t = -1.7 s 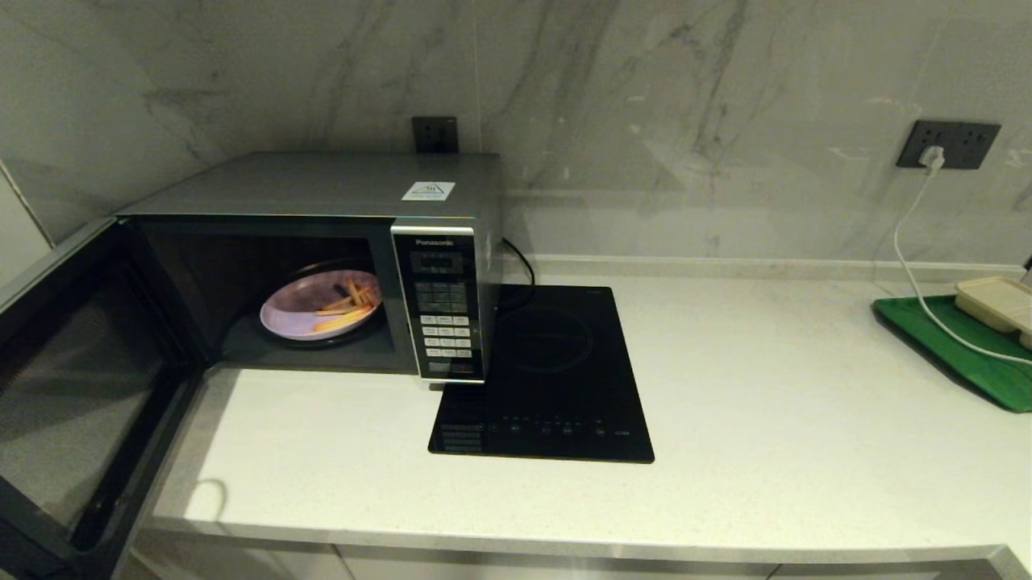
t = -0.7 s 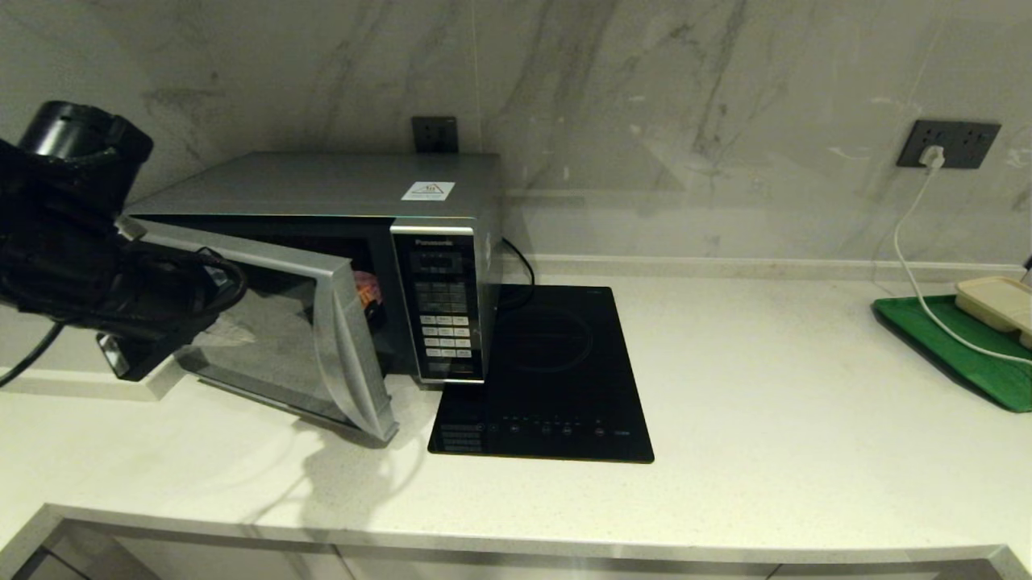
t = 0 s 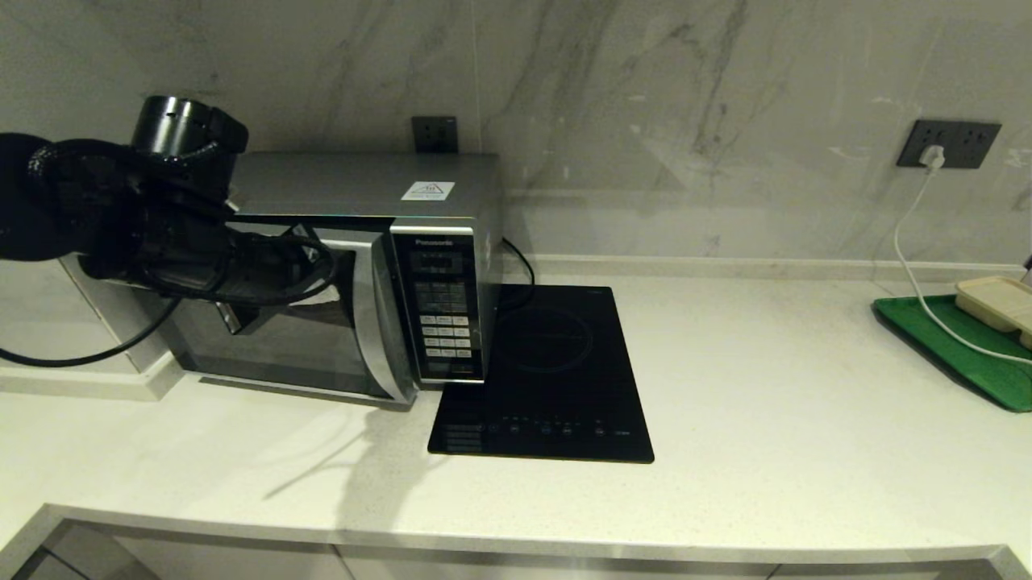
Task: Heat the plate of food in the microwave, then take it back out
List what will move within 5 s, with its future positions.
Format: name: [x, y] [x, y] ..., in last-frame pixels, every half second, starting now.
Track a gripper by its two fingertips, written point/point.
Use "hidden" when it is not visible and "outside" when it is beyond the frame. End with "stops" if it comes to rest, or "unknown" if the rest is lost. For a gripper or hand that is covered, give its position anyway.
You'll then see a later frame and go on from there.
robot's left gripper: [321, 293]/[322, 292] [347, 287]/[348, 286] [353, 279]/[355, 278] [358, 262]/[360, 261] [349, 283]/[350, 282] [289, 376]/[291, 375] [335, 353]/[337, 353] [419, 386]/[420, 387] [436, 385]/[437, 385] [446, 383]/[448, 383] [449, 379]/[450, 379]

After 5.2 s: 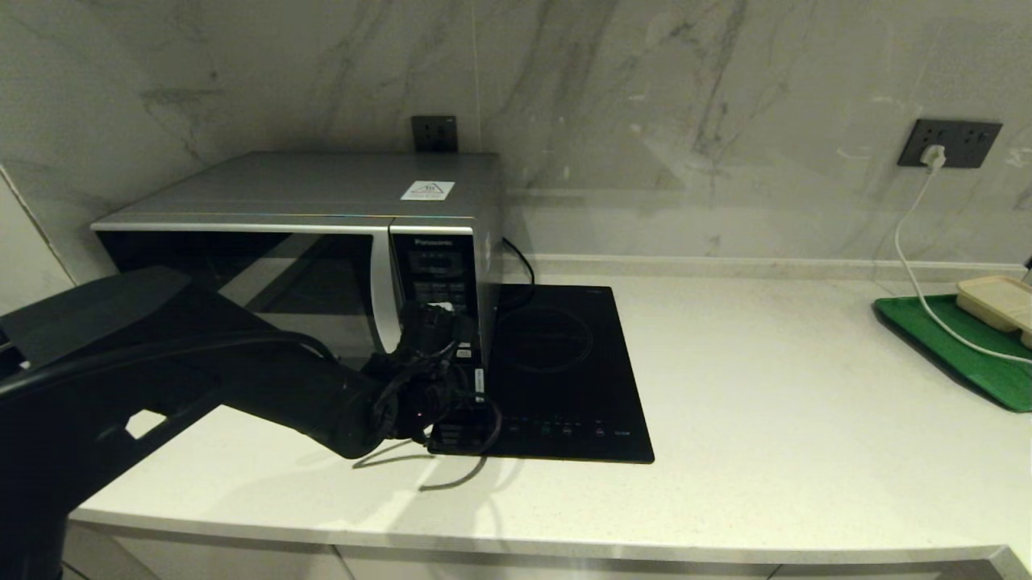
robot's left gripper: [454, 373]/[455, 373] [460, 368]/[461, 368] [455, 368]/[456, 368] [455, 367]/[457, 367] [456, 363]/[457, 363] [425, 416]/[427, 416] [311, 472]/[313, 472] [140, 374]/[143, 374] outside outside outside

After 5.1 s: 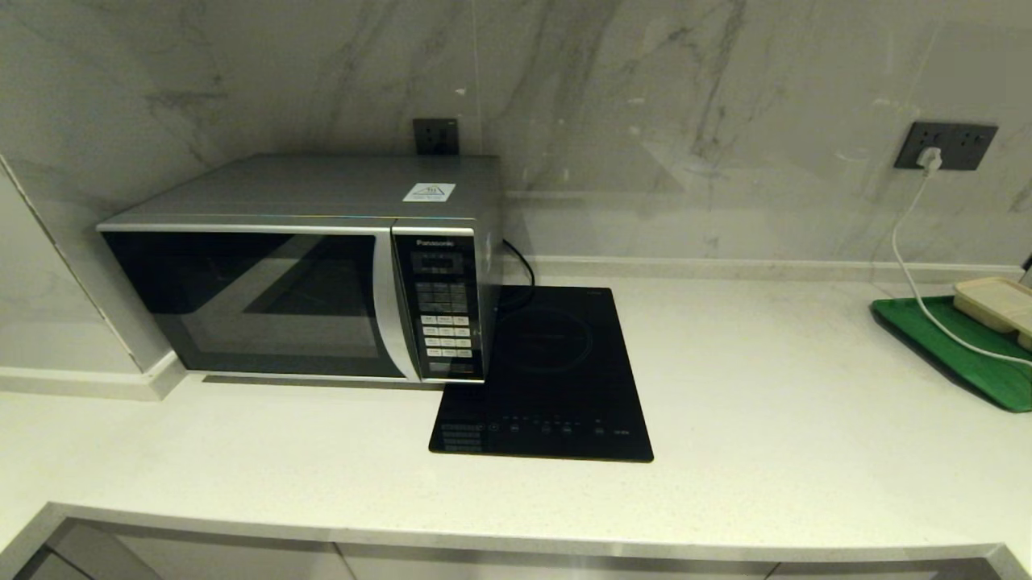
robot's left gripper: outside outside outside outside [93, 435]/[93, 435] [246, 330]/[247, 329] [280, 368]/[281, 364] [346, 389]/[358, 393] [355, 348]/[371, 350] [356, 336]/[372, 337] [371, 327]/[388, 329]

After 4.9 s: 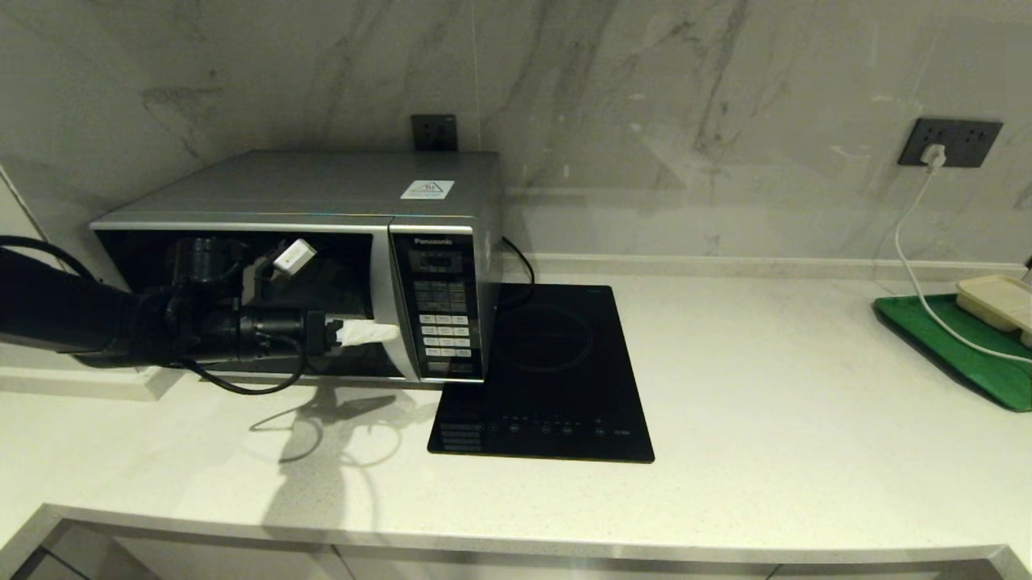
robot's left gripper: [369, 327]/[386, 329] [377, 326]/[388, 328] [378, 327]/[386, 330] [384, 329]/[389, 333] [393, 333]/[393, 342] [373, 353]/[369, 360] [329, 360]/[326, 365] [241, 366]/[262, 381] [188, 323]/[220, 326] [227, 176]/[229, 176] [281, 188]/[283, 188]

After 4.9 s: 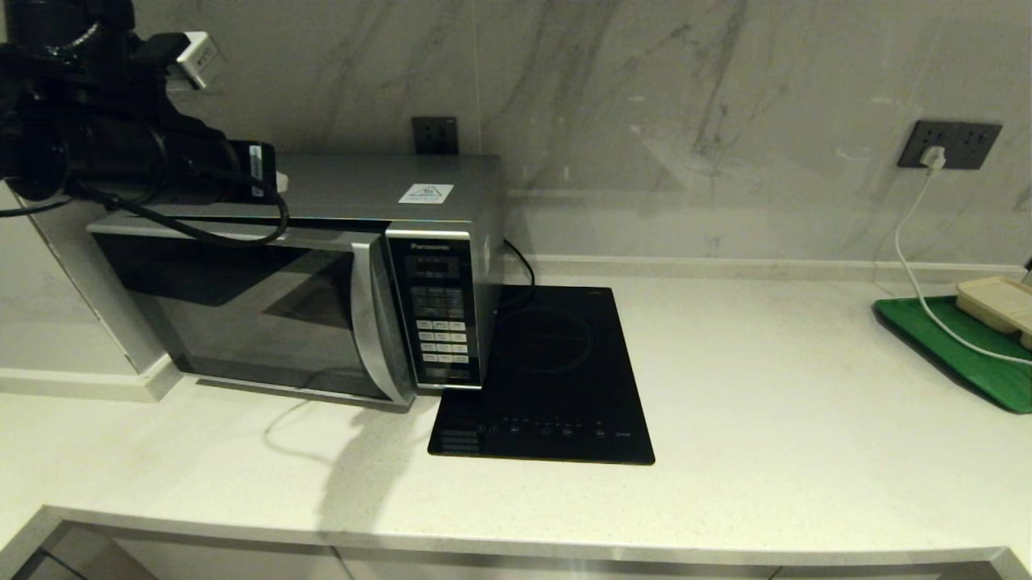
microwave door: [258, 314] [258, 314] [250, 330] [242, 346] [174, 383] [87, 402] [51, 400] [39, 396] [34, 393] stops
robot's left gripper: [273, 183]/[275, 183] [291, 205]/[292, 205] [303, 221]/[305, 221] [274, 247]/[276, 247] [157, 271]/[160, 271] [112, 254]/[115, 254] [130, 272]/[132, 272] [161, 312]/[163, 312] [190, 332]/[193, 331] [207, 360]/[210, 359] [264, 341]/[266, 340]

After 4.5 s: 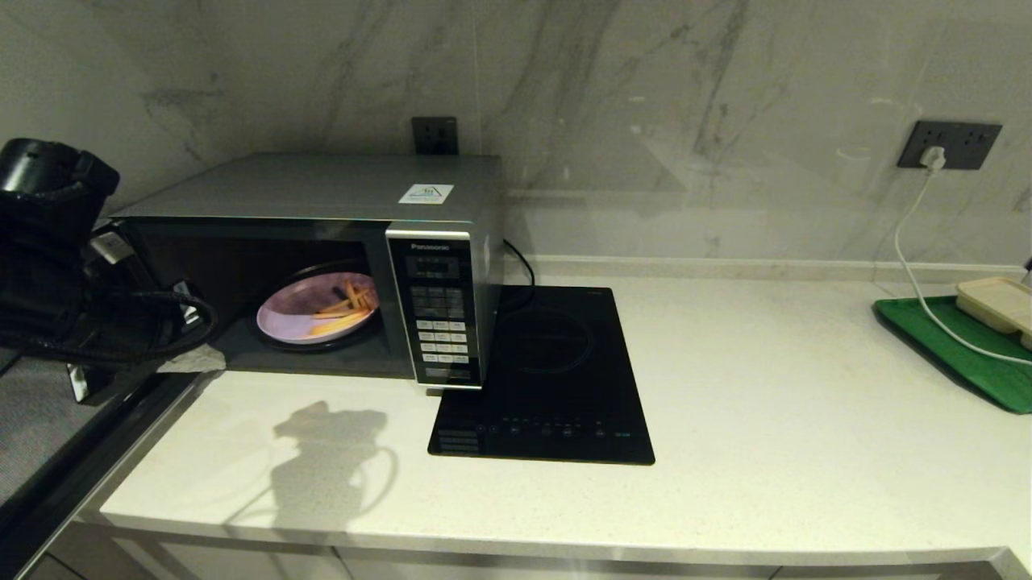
robot's left gripper: [209, 361]/[211, 360] [264, 341]/[266, 340] [247, 337]/[248, 335] [256, 346]/[267, 327] [262, 362]/[284, 310] [265, 378]/[285, 316] [268, 387]/[288, 323] [274, 386]/[292, 322] [276, 392]/[295, 328] stops

